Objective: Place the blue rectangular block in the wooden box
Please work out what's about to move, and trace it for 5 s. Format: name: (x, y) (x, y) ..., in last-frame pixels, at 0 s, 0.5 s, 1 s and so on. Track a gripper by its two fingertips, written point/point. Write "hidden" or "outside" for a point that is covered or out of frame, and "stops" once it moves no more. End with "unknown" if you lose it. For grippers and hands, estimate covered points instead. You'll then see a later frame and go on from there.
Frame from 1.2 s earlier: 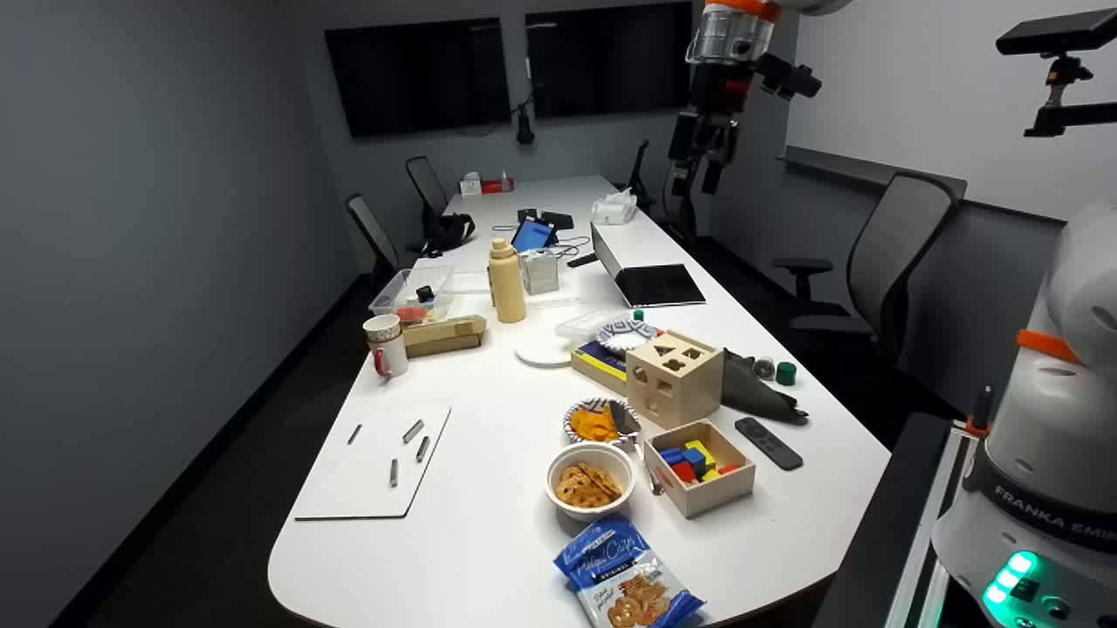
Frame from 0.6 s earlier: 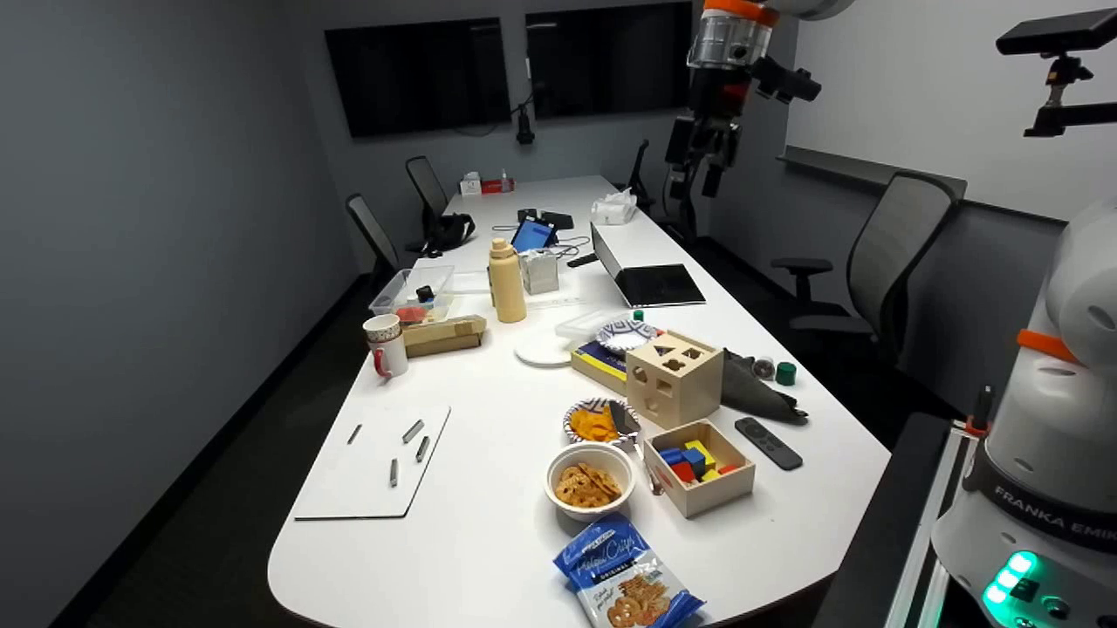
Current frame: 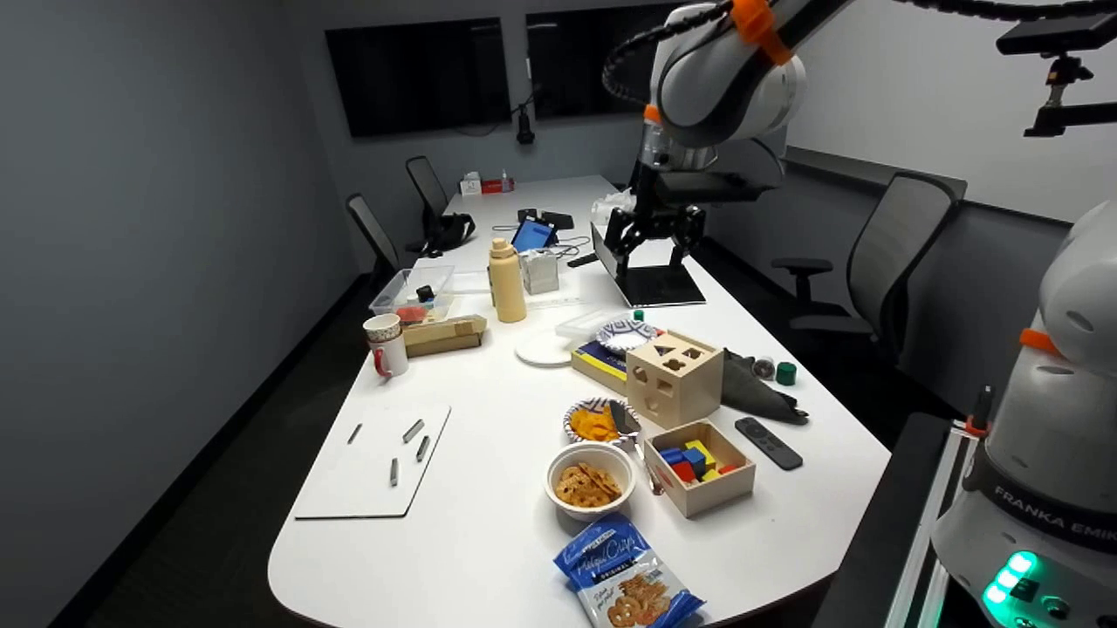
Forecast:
blue rectangular block: (693, 462) (693, 462) (693, 462) (693, 462) (693, 462) (693, 462) (693, 462) (693, 462) (687, 417) (682, 370) (693, 320)
gripper: (672, 271)/(624, 276) (696, 340)/(640, 340) (704, 393)/(648, 383) (697, 417)/(652, 392) (703, 427)/(662, 399) (706, 452)/(662, 425) (714, 473)/(670, 446) (704, 472)/(684, 461) (698, 456)/(681, 447) (690, 387)/(672, 381) (699, 307)/(681, 302)

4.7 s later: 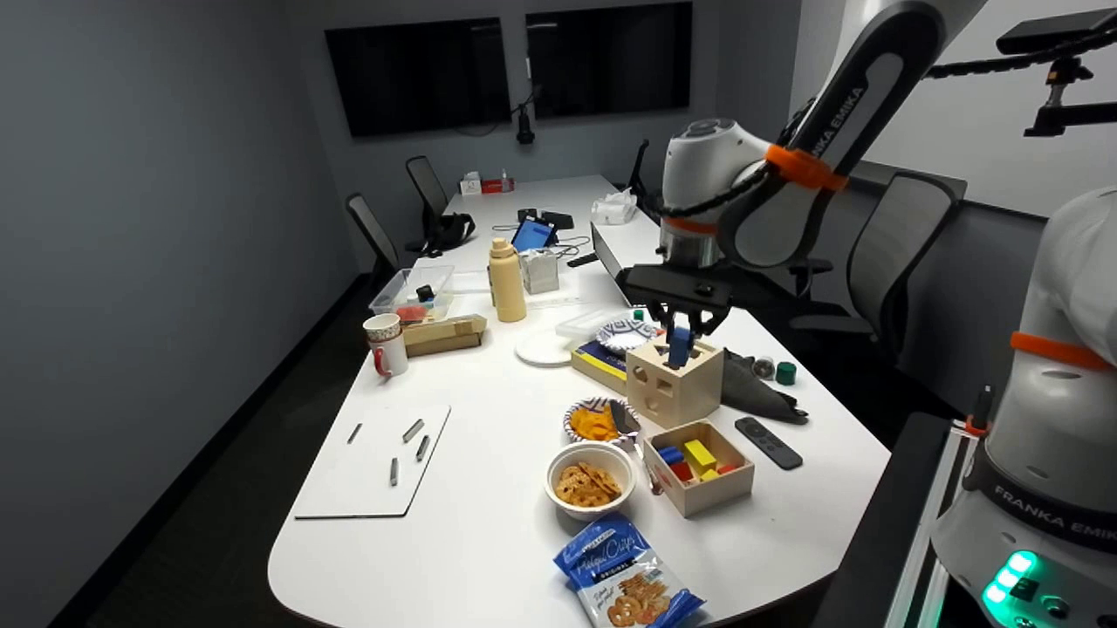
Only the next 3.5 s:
blue rectangular block: (679, 347) (703, 301) (705, 314) (701, 325) (699, 331) (697, 335) stops
gripper: (688, 346)/(670, 341) (714, 300)/(697, 296) (713, 314)/(696, 310) (710, 324)/(694, 321) (706, 330)/(691, 326) (704, 334)/(689, 330) stops

